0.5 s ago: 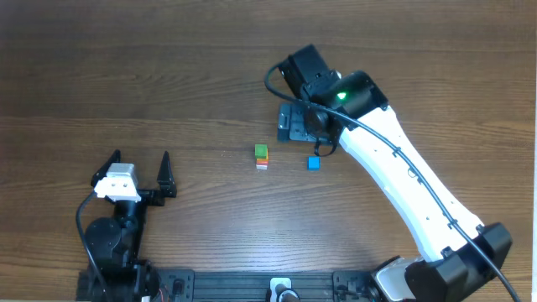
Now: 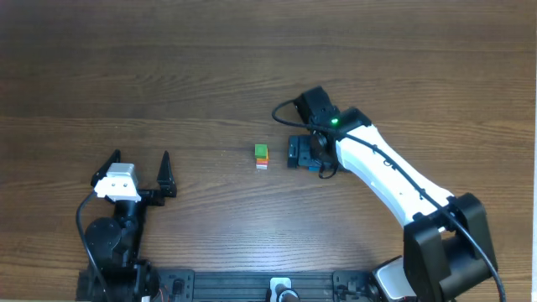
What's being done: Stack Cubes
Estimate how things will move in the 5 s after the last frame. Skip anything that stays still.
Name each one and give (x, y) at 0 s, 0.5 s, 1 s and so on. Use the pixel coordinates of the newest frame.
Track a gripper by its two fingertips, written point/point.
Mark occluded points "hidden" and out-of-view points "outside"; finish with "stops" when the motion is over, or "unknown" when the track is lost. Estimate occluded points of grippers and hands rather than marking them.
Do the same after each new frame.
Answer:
robot's right gripper: (298, 158)/(337, 160) (298, 163)/(334, 164) (307, 162)/(327, 162) (311, 160)/(321, 160) (317, 165)/(321, 165) (286, 135)/(292, 134) (262, 146)/(268, 146) (260, 147)/(266, 147) stops

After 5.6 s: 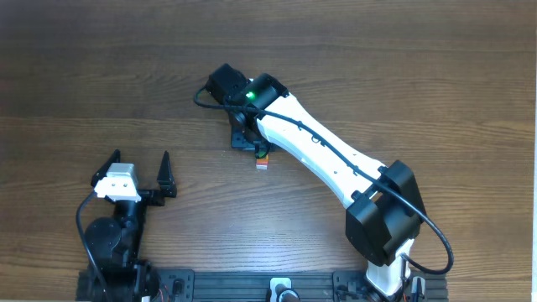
robot's right gripper: (258, 142)/(264, 142) (260, 142)/(266, 142) (254, 142)/(274, 143) (239, 136)/(280, 137) (330, 87)/(374, 95) (393, 122)/(442, 135) (378, 154)/(424, 158) (364, 157)/(407, 157) stops

